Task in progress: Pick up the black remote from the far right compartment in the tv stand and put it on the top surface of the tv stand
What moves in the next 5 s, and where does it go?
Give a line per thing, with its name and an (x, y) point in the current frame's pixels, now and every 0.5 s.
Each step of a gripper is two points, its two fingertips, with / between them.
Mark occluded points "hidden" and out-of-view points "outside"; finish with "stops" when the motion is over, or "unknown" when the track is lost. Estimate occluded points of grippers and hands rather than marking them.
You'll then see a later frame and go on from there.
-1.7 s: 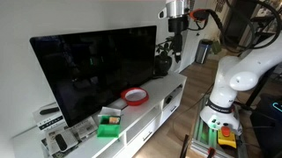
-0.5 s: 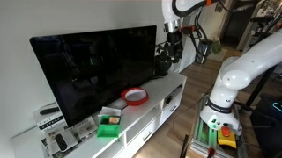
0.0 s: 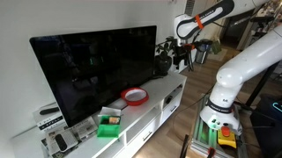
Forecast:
gripper: (185, 65)/(178, 69) (186, 66)/(179, 70) (186, 66)/(179, 70) (186, 71)/(179, 74) (189, 81)/(182, 82) (190, 83)/(184, 84) (190, 84)/(183, 85) (192, 92)/(185, 90) (188, 95)/(181, 92) (188, 96)/(181, 92) (188, 101)/(181, 97)

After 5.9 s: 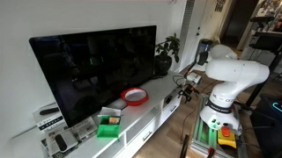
gripper: (185, 103)/(179, 99) (184, 103)/(178, 98) (181, 104)/(175, 99) (178, 104)/(173, 100) (176, 103)/(170, 99) (175, 103)/(169, 99) (173, 103)/(168, 100) (172, 102)/(167, 100) (173, 102)/(167, 101) (172, 102)/(167, 101) (172, 103)/(170, 102)

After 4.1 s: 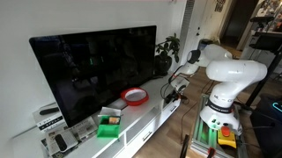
gripper: (173, 102)/(167, 101) (172, 102)/(168, 101) (171, 103)/(170, 102) (172, 103)/(172, 103) (174, 102)/(174, 102) (176, 102)/(173, 101) (176, 103)/(171, 100) (173, 103)/(169, 100) (172, 103)/(169, 101) (174, 103)/(169, 100) (171, 104)/(169, 103)

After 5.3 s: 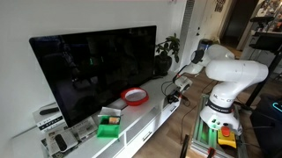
black remote: (170, 100) (173, 98) (176, 96) (180, 94) (185, 92) (190, 90) (187, 86) (181, 83) (176, 84) (170, 86) (167, 88)
gripper: (170, 104)/(169, 103) (171, 104)/(170, 103) (177, 102)/(176, 101) (180, 99)/(178, 99) (186, 98)/(185, 97) (192, 95)/(190, 94) (192, 90)/(191, 90) (187, 87)/(186, 87) (177, 86)/(176, 86) (172, 90)/(171, 89) (170, 93)/(169, 92)

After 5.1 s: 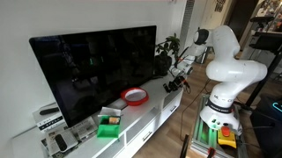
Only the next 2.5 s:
gripper: (169, 93)/(168, 92) (169, 93)/(166, 90) (174, 90)/(169, 86) (179, 84)/(174, 82) (180, 78)/(176, 79) (181, 76)/(178, 77)

